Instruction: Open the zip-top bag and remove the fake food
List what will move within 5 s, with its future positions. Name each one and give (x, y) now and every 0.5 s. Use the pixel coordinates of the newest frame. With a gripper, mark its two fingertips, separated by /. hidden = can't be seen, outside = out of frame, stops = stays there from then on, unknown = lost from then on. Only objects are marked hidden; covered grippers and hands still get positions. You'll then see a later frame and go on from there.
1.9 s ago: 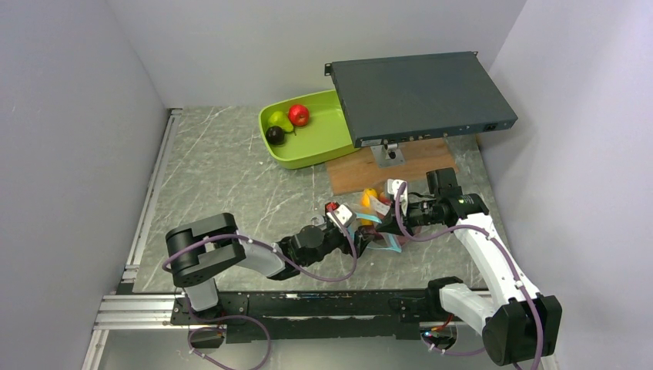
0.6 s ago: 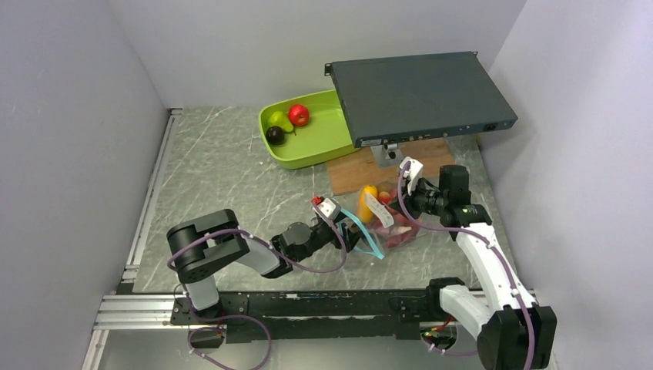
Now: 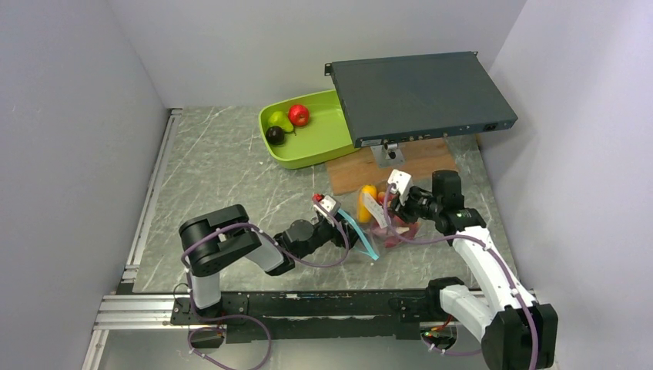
orange fake mango: (366, 204) (365, 204) (364, 204) (363, 207) (362, 209) (363, 208) (363, 206) (365, 204) (359, 206) (354, 210) (350, 217)
purple fake eggplant: (377, 233) (377, 233) (377, 233) (375, 234) (373, 235) (373, 235) (371, 233) (371, 232) (369, 234) (364, 238) (360, 240)
robot's left gripper: (350, 214)/(366, 228) (351, 213)/(365, 229) (349, 214)/(364, 230) (349, 213)/(364, 229) (350, 214)/(364, 229) (353, 212)/(368, 226) (352, 207)/(368, 220) (356, 205)/(368, 213) (347, 207)/(358, 216) (340, 214)/(350, 222) (336, 223)/(346, 230)
robot's right gripper: (388, 208)/(392, 201) (378, 202)/(379, 195) (375, 202)/(375, 186) (372, 221)/(371, 208) (375, 215)/(379, 197) (375, 211)/(381, 191) (375, 208)/(379, 196) (374, 207)/(378, 198) (375, 207)/(378, 198) (372, 213)/(374, 204) (370, 217)/(372, 207)

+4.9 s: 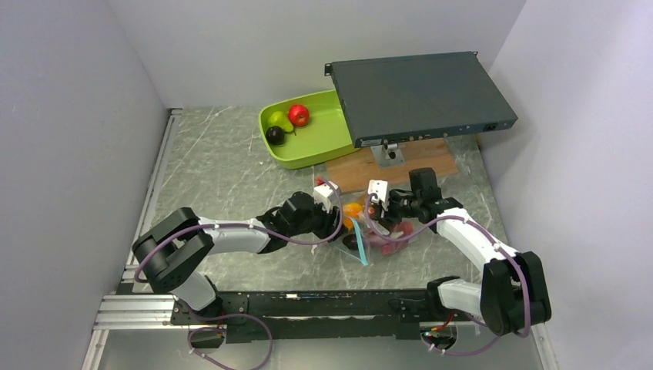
orange fake mango: (350, 217) (347, 222) (345, 226) (340, 228) (332, 233) (325, 236) (315, 224) (302, 192) (298, 150) (296, 128) (294, 131)
robot's left gripper: (337, 222)/(346, 230) (334, 225)/(344, 231) (331, 229)/(340, 236) (325, 230)/(334, 238) (315, 234)/(323, 244) (308, 238)/(315, 249) (298, 230)/(306, 241) (287, 199)/(298, 207) (285, 159)/(298, 164) (285, 132)/(297, 134) (283, 138)/(296, 139)

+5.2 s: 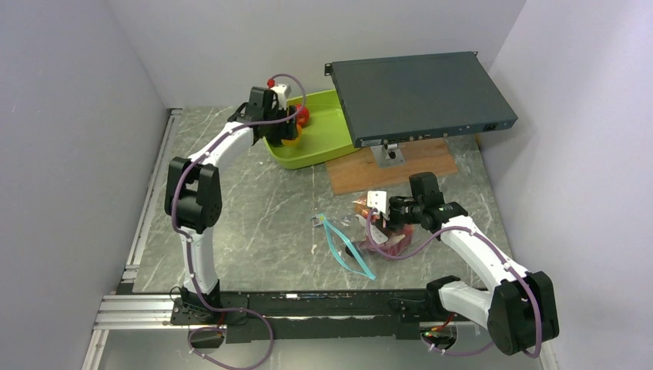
robot's left gripper: (280, 133)/(297, 135) (268, 128)/(293, 131) (253, 172)/(272, 172) (286, 210)/(302, 230) (319, 238)/(326, 267) (339, 238)/(344, 264) (341, 226)/(349, 252) (319, 211)/(330, 241) (309, 249)/(314, 266) (330, 250)/(331, 262) (345, 239)/(346, 253)
robot's right gripper: (372, 223)/(373, 211) (375, 226)/(376, 209) (381, 239)/(381, 215) (385, 245)/(384, 218) (383, 255)/(378, 228) (382, 257)/(375, 230) (381, 259)/(375, 231) (382, 257)/(377, 230) (383, 252)/(380, 226) stops

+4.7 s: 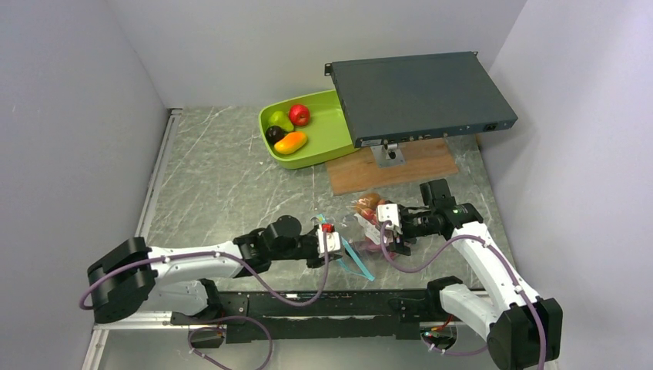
clear zip-top bag with blue zipper: (367, 234) (368, 232) (376, 226) (378, 225) (378, 223) stops
purple fake eggplant: (363, 247) (363, 246) (364, 240) (363, 235) (361, 233) (359, 233) (358, 232) (356, 232) stops
robot's left gripper: (339, 243)/(341, 256) (344, 239)/(346, 257) (346, 229)/(347, 248) (346, 227)/(346, 246) (345, 217)/(345, 239) (350, 217)/(346, 238) (347, 219)/(344, 240) (345, 217)/(341, 240) (346, 216)/(342, 238) (343, 221)/(342, 233) (334, 224)/(336, 236)
robot's right gripper: (382, 249)/(380, 223) (382, 246)/(382, 220) (382, 241)/(384, 218) (377, 238)/(379, 221) (373, 240)/(374, 225) (372, 239)/(374, 226) (369, 238)/(370, 227) (366, 238)/(367, 227) (365, 239)/(366, 227) (368, 235)/(370, 222) (373, 237)/(375, 219)

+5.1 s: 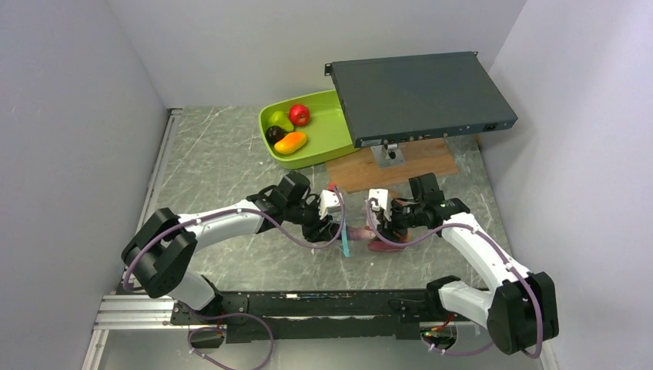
purple fake eggplant: (351, 233) (344, 236) (333, 230) (319, 232) (303, 215) (297, 196) (292, 173) (286, 143) (291, 129) stops
robot's left gripper: (331, 228)/(333, 239) (321, 234)/(325, 244) (307, 231)/(315, 239) (295, 240)/(304, 246) (283, 227)/(294, 231) (275, 211)/(287, 214) (273, 190)/(286, 191) (272, 159)/(284, 160) (277, 147)/(289, 148) stops

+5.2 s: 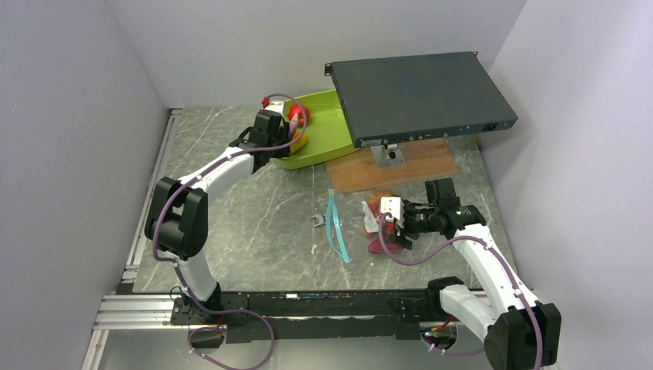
purple fake eggplant: (292, 130) (303, 137) (317, 143) stops
robot's left gripper: (275, 148)/(287, 148) (268, 146)/(295, 147) (257, 157)/(284, 159) (276, 188)/(296, 195) (293, 204)/(307, 216) (301, 214)/(314, 227) (306, 223)/(317, 236) (312, 227)/(323, 244) (318, 223)/(326, 241) (324, 225)/(329, 241) (330, 229)/(334, 244)
robot's right gripper: (385, 240)/(386, 216) (385, 240)/(387, 216) (387, 240)/(388, 216) (390, 239)/(393, 215) (392, 237)/(396, 214) (392, 237)/(396, 214) (392, 237)/(397, 214) (392, 237)/(396, 214) (391, 231)/(396, 211) (386, 227)/(390, 213) (378, 229)/(379, 225)

